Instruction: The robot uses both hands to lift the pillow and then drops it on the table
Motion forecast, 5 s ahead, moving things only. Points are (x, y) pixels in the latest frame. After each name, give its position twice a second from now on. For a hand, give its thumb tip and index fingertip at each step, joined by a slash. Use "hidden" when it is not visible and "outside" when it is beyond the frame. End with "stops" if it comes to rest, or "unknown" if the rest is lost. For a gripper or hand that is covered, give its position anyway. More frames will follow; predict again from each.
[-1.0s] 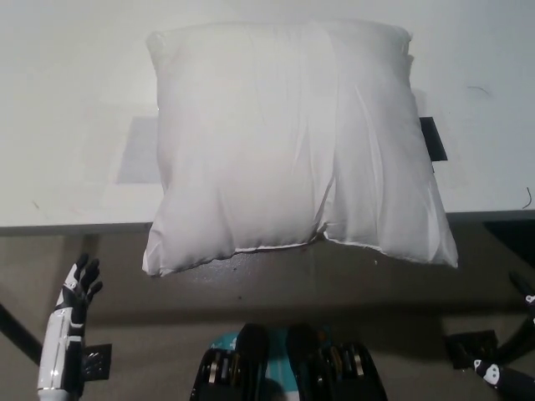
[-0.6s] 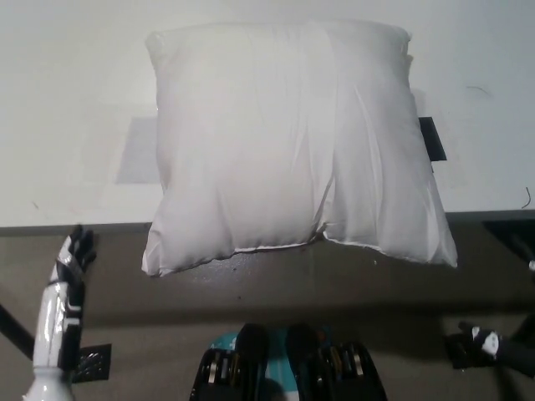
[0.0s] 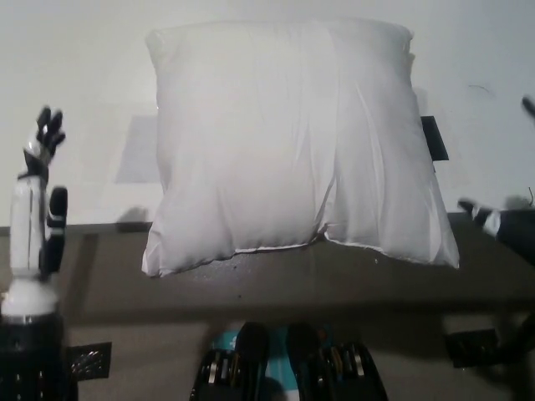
white pillow: (291, 142) (291, 142) (291, 142) (291, 142) (286, 138) (288, 134) (294, 134) (296, 123) (303, 118) (320, 58) (338, 8)
left robot hand: (59, 189)/(46, 108) (39, 93)/(18, 4) (66, 47)/(50, 0) (95, 67)/(82, 45) (132, 86)/(124, 80) (159, 89)/(155, 91) (172, 88)/(171, 93) (176, 92)/(177, 94) (186, 79)/(187, 83) (189, 0)/(190, 2) outside
right robot hand: (460, 203)/(524, 99) (481, 71)/(533, 0) (448, 48)/(514, 0) (416, 89)/(475, 28) (393, 101)/(434, 57) (390, 103)/(414, 82) (396, 109)/(414, 93) (395, 83)/(413, 65) (399, 95)/(410, 73) (436, 30)/(447, 0) outside

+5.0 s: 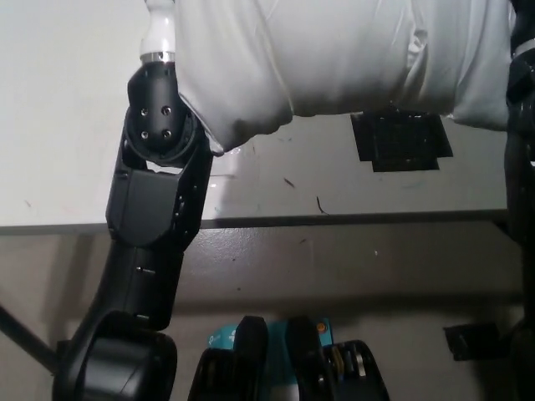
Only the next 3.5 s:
white pillow: (338, 8) (326, 64) (311, 129) (305, 151) (311, 152) stops
left robot hand: outside (197, 5)/(193, 13) (199, 82)/(195, 89) (182, 136)/(178, 125) (121, 191)/(118, 159) (86, 216)/(105, 178) (75, 248)/(94, 209) (67, 257)/(84, 222)
right robot hand: outside (425, 63)/(437, 18) (403, 109)/(413, 80) (406, 139)/(418, 109) (480, 224)/(512, 173) (499, 286)/(533, 221) (471, 341)/(533, 259) (460, 344)/(508, 261)

